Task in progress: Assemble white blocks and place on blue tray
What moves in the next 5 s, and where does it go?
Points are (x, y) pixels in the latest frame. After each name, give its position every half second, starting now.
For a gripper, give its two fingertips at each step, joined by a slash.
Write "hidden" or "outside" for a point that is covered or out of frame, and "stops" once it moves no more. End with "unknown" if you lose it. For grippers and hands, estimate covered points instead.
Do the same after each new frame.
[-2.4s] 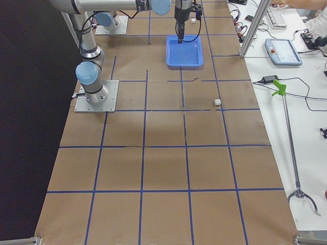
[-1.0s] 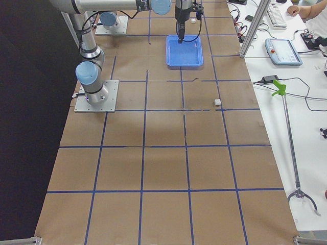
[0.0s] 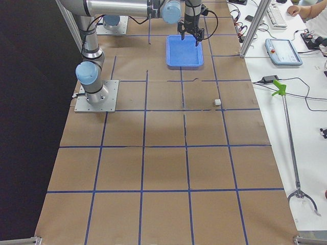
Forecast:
white block: hidden hidden (193, 21) (193, 21) (194, 21) (195, 22) (193, 28) (189, 38) (183, 44) (180, 48) (180, 50)
robot's left gripper: outside/(190, 5) (191, 8)/(192, 13) (192, 13)/(193, 19) (192, 18)/(193, 23) (192, 21)/(192, 24) (194, 21)/(194, 24) (194, 29)/(192, 31) (191, 39)/(187, 40) (184, 46)/(180, 46) (181, 49)/(177, 49) (182, 51)/(177, 51)
robot's right gripper: (184, 40)/(196, 46) (199, 53)/(215, 55) (213, 73)/(229, 73) (214, 90)/(229, 89) (213, 99)/(227, 97) (211, 102)/(224, 100) (211, 103)/(223, 101) (214, 103)/(221, 101) (217, 100)/(222, 99) (218, 92)/(223, 91) (212, 83)/(217, 83)

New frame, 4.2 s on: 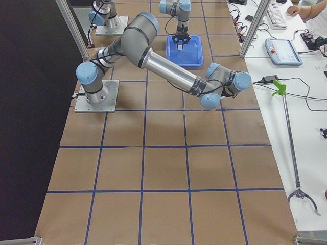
white block: hidden hidden (212, 81) (206, 75) (199, 65) (192, 54) (187, 49) (182, 48) (179, 48) (179, 50) (179, 51)
robot's left gripper: (182, 48)/(178, 48) (181, 50)/(177, 50) (185, 50)/(176, 50) (187, 38)/(178, 38) (181, 15)/(172, 16) (174, 2)/(165, 3) outside outside stops
robot's right gripper: (218, 96)/(223, 95) (215, 87)/(221, 87) (209, 80)/(214, 80) (204, 76)/(209, 76) (196, 63)/(201, 63) (188, 52)/(193, 51) (182, 47)/(187, 47) (176, 46)/(180, 46) (177, 49)/(181, 48) (178, 51)/(182, 51) (177, 53)/(182, 53)

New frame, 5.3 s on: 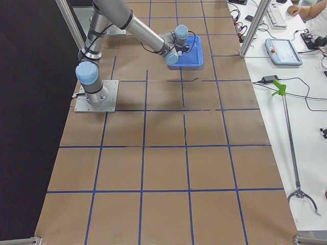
robot's right gripper: (177, 53)/(181, 53) (177, 54)/(181, 53) (177, 53)/(181, 53) (177, 54)/(182, 54) (177, 54)/(182, 54) (176, 54)/(183, 53) (177, 53)/(184, 53) (177, 52)/(186, 52) (180, 46)/(192, 47) (185, 42)/(196, 47) (188, 40)/(196, 49)

